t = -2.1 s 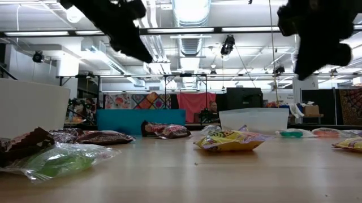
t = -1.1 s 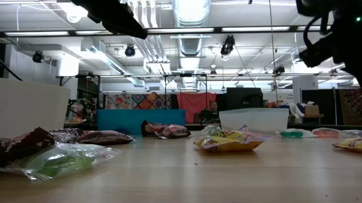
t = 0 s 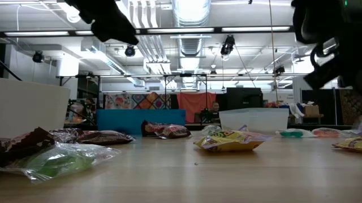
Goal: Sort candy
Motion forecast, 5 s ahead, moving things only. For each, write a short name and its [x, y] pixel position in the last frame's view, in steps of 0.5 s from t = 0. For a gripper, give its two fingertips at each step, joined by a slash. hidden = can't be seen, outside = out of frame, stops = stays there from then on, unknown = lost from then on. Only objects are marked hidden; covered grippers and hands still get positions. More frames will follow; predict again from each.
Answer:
teal candy in clear wrapper: [360, 126] [275, 64] [186, 25] [136, 38] [93, 43] [65, 49] [51, 55] [46, 58] hidden hidden hidden
robot's left gripper: [134, 42]/[132, 35] [98, 23]/[96, 7] [55, 1]/outside [20, 15]/outside [26, 18]/[23, 6] [31, 18]/[29, 7] [39, 18]/[37, 8] [39, 18]/[38, 8] [40, 18]/[38, 7] [54, 15]/[51, 4] [84, 30]/[81, 21]
robot's right gripper: outside [277, 65]/[277, 65] [183, 31]/[183, 31] [133, 44]/[133, 44] [95, 50]/[96, 50] [68, 55]/[68, 55] [55, 62]/[55, 62] [53, 65]/[54, 65] [48, 66]/[63, 70] [104, 53]/[110, 56] [182, 34]/[183, 42]

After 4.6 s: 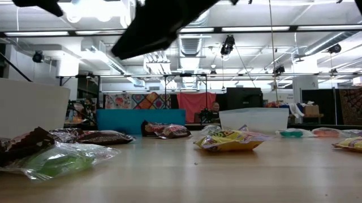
brown wrapped candy bar: [105, 138] [105, 138] [105, 138] [105, 138] [105, 138] [106, 138] [109, 133] [125, 89] [140, 75] [144, 93] hidden
robot's left gripper: [62, 13]/[59, 2] [92, 39]/[90, 31] [113, 90]/[113, 89] [118, 118]/[120, 118] [117, 124]/[123, 126] [117, 138]/[120, 145] [122, 139]/[123, 141] [142, 79]/[142, 78] [153, 66]/[154, 67] [147, 97]/[148, 97] [149, 98]/[152, 98]
robot's right gripper: [121, 51]/[126, 54] [193, 37]/[194, 46] [215, 31]/[216, 41] [212, 37]/[213, 46] [212, 34]/[213, 44] [212, 34]/[213, 44] [212, 34]/[213, 44] [213, 34]/[213, 44] stops

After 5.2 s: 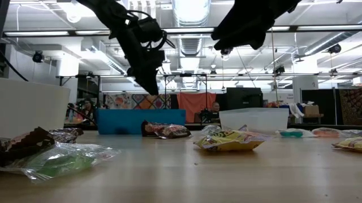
yellow candy packet: [232, 141] [232, 141] [232, 141] [230, 141] [223, 136] [214, 126] [210, 110] [232, 92] [251, 95] [255, 106] hidden
robot's left gripper: [152, 93]/[156, 93] [165, 65]/[167, 62] [160, 47]/[160, 41] [160, 41]/[157, 31] [164, 47]/[165, 39] [165, 46]/[166, 38] [163, 49]/[166, 44] [155, 32]/[150, 23] [156, 34]/[154, 26] [157, 42]/[155, 35] [157, 42]/[155, 36]
robot's right gripper: [214, 40]/[216, 49] [236, 61]/[238, 71] [254, 83]/[252, 91] [245, 125]/[244, 129] [231, 143]/[233, 146] [223, 147]/[223, 147] [222, 100]/[222, 100] [243, 65]/[243, 65] [259, 91]/[259, 91] [259, 102]/[259, 102] [257, 102]/[261, 101]

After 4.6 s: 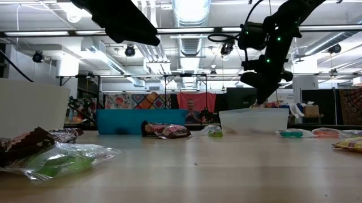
green candy in clear wrapper: [210, 131] [210, 131] [210, 131] [210, 131] [210, 131] [211, 131] [211, 130] [208, 112] [204, 94] [190, 62] [177, 47]
robot's left gripper: [157, 42]/[155, 35] [157, 43]/[155, 37] [139, 49]/[136, 43] [138, 49]/[135, 45] [138, 49]/[136, 46] [138, 49]/[136, 46] [139, 48]/[138, 44] [150, 48]/[149, 44] [160, 38]/[154, 31] [160, 46]/[158, 39] [163, 48]/[163, 38]
robot's right gripper: [259, 102]/[259, 102] [257, 102]/[262, 100] [237, 78]/[243, 80] [218, 62]/[224, 68] [209, 107]/[216, 108] [208, 127]/[216, 125] [210, 121]/[217, 119] [217, 135]/[218, 134] [217, 111]/[217, 111] [192, 55]/[192, 55] [184, 54]/[184, 54]

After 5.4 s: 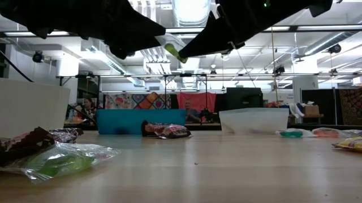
green candy in clear wrapper: [173, 48] [144, 51] [115, 54] [92, 56] hidden hidden hidden hidden hidden hidden hidden
robot's left gripper: [165, 41]/[165, 33] [165, 39]/[165, 38] [163, 39]/[163, 39] [75, 42]/[75, 42] outside outside [19, 62]/[7, 58] [119, 18]/[118, 15] [160, 52]/[162, 47] [165, 98]/[173, 101] [164, 120]/[173, 126]
robot's right gripper: [182, 56]/[182, 56] [181, 55]/[181, 55] [183, 49]/[188, 54] [189, 55]/[195, 60] [190, 61]/[197, 64] [188, 63]/[195, 66] [197, 68]/[203, 71] [208, 61]/[211, 62] [229, 48]/[232, 51] [234, 52]/[237, 56] [233, 53]/[235, 56]

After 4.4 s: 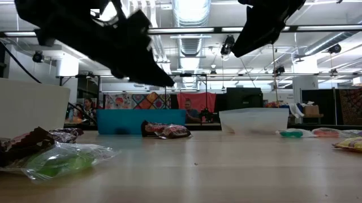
brown wrapped candy bar: [173, 131] [174, 131] [174, 131] [176, 119] [171, 93] [139, 87] [136, 97] hidden hidden hidden hidden
robot's left gripper: [165, 86]/[173, 87] [164, 119]/[173, 125] [165, 132]/[174, 137] [171, 135]/[172, 136] [161, 85]/[161, 85] [133, 89]/[133, 89] [130, 97]/[132, 97] [131, 90]/[136, 90] [147, 62]/[148, 61] [137, 20]/[137, 16] [138, 15]/[140, 12]
robot's right gripper: [234, 52]/[237, 56] [233, 52]/[236, 56] [232, 53]/[235, 57] [232, 53]/[235, 57] [233, 54]/[236, 57] [232, 53]/[235, 57] [234, 55]/[239, 60] [255, 70]/[260, 74] [291, 98]/[296, 98] [293, 114]/[298, 111] [298, 137]/[300, 131]

